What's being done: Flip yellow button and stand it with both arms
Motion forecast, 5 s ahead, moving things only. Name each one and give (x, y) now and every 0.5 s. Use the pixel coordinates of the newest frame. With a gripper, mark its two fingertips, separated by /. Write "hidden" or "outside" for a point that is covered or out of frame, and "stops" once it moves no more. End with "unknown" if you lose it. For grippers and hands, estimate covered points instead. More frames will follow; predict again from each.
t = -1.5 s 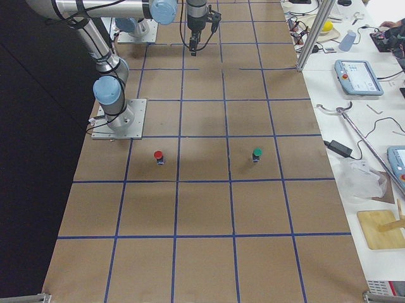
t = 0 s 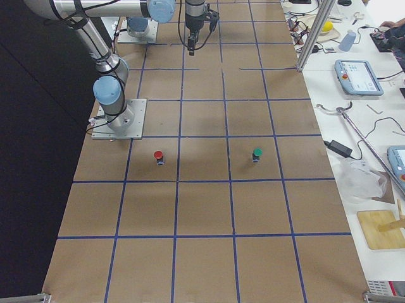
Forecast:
robot's left gripper: outside outside outside/(209, 5) (203, 1)/(206, 9) (204, 5)/(206, 10) (205, 6)/(206, 9) (205, 13)/(206, 15) (200, 23)/(203, 22) (196, 28)/(200, 27) (196, 35)/(201, 32) (199, 33)/(205, 29)
robot's right gripper: (196, 42)/(192, 55) (197, 42)/(193, 54) (198, 42)/(194, 55) (203, 43)/(199, 56) (203, 42)/(199, 55) (202, 41)/(199, 54) (203, 41)/(199, 54) (207, 36)/(203, 50) (214, 29)/(209, 44) (216, 23)/(208, 40) (217, 22)/(208, 40)

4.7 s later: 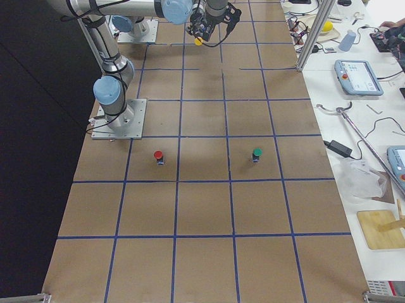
yellow push button: (198, 40) hidden hidden hidden hidden hidden (202, 28) stops
robot's left gripper: (197, 35)/(202, 32) (201, 31)/(207, 27) (202, 28)/(208, 23) (202, 24)/(208, 19) stops
robot's right gripper: (216, 22)/(207, 39) (219, 23)/(209, 40) (216, 20)/(205, 38) (214, 22)/(202, 39) (211, 21)/(198, 37) (209, 20)/(196, 35) (208, 21)/(197, 33) (207, 21)/(197, 32) (205, 22)/(199, 29) stops

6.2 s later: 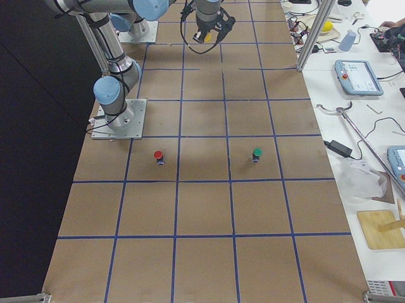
yellow push button: (204, 38) (204, 72) (202, 100) (201, 118) (203, 130) (205, 142) (206, 150) (206, 153) stops
robot's left gripper: (185, 20)/(199, 14) (190, 19)/(199, 20) (203, 8)/(206, 14) outside/(212, 5) outside outside stops
robot's right gripper: (207, 34)/(202, 41) (207, 68)/(206, 77) (206, 97)/(209, 104) (204, 116)/(209, 122) (201, 124)/(209, 128) (205, 136)/(213, 138) (205, 147)/(213, 149) (205, 150)/(213, 151) (204, 151)/(212, 152) (204, 151)/(212, 152) (202, 150)/(217, 152)

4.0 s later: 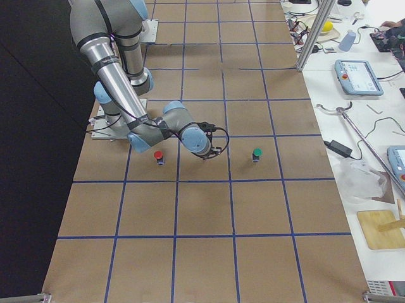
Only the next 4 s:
robot's right gripper: (204, 151)/(212, 152) (204, 151)/(212, 152) (202, 150)/(217, 152) (204, 139)/(219, 144) (203, 112)/(217, 124) (206, 80)/(214, 96) (208, 53)/(211, 68) (202, 45)/(201, 58) (198, 44)/(196, 56)

